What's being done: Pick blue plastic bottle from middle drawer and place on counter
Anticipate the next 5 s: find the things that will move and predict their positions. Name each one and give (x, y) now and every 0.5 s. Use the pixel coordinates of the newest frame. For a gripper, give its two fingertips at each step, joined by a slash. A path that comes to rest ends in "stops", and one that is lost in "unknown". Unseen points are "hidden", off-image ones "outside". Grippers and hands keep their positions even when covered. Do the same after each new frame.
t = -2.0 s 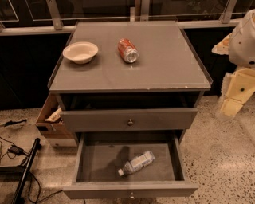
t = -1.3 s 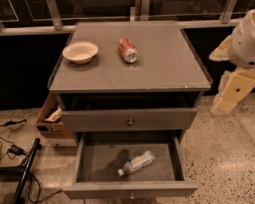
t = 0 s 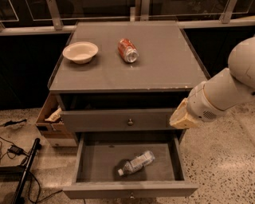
robot gripper with yellow fingers: (171, 119)/(171, 124) (169, 124)/(169, 130) (163, 140)/(165, 145) (152, 155)/(154, 160) (149, 160)/(150, 165) (148, 162)/(149, 168) (145, 163)/(146, 169) (141, 159)/(143, 171) (138, 147)/(142, 180) (136, 146)/(140, 177) (135, 145)/(138, 174)

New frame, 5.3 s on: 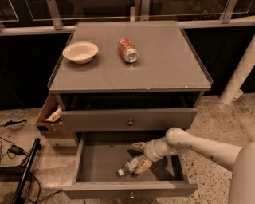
clear plastic bottle with blue label: (137, 163) (137, 163) (136, 163) (135, 163) (135, 163) (136, 163) (136, 164) (135, 157) (138, 144) (142, 128) (147, 111)
robot gripper with yellow fingers: (133, 144)/(137, 173) (137, 146)/(141, 174) (138, 150)/(141, 172) (137, 153)/(140, 169) (138, 154)/(141, 170) (139, 154)/(142, 170) (140, 153)/(141, 171) (139, 146)/(140, 166) (141, 133)/(143, 154) (146, 115)/(147, 138) (151, 98)/(151, 122)

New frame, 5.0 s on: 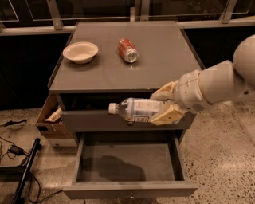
clear plastic bottle with blue label: (147, 111) (144, 107) (136, 82) (129, 63) (126, 58) (128, 60) (135, 65) (137, 68) (136, 70) stops
robot gripper with yellow fingers: (151, 98)/(151, 122) (149, 93)/(149, 118) (143, 68)/(143, 93) (134, 50)/(135, 73) (131, 44)/(132, 67) (133, 46)/(133, 68) (140, 53)/(139, 72) (141, 57)/(141, 74) (141, 60)/(140, 76) stops

